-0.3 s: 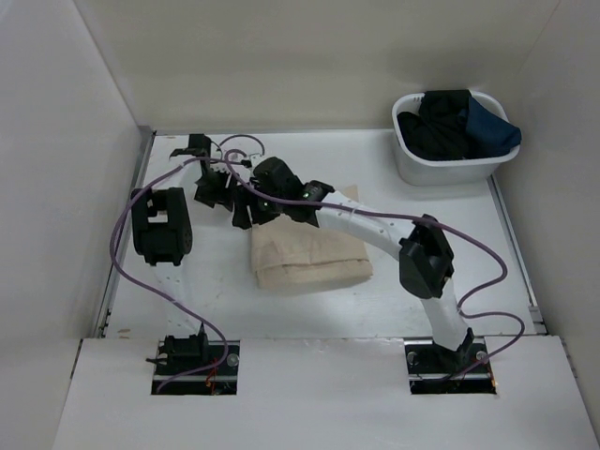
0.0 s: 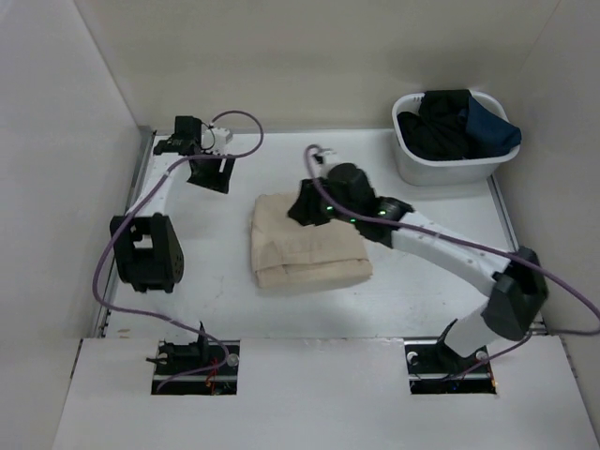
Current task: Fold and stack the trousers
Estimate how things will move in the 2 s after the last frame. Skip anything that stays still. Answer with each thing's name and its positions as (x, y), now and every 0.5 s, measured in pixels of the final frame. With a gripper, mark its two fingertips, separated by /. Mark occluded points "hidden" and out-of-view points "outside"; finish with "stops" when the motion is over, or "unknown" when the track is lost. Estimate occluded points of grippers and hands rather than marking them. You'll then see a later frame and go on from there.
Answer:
robot's left gripper: (208, 185)/(229, 192) (269, 251)/(282, 263) (261, 242)/(275, 257) (207, 182)/(232, 190) (187, 200)/(212, 203)
robot's right gripper: (287, 213)/(298, 210) (358, 256)/(358, 256) (372, 255)/(376, 258) (433, 204)/(461, 222) (444, 205)/(473, 223)

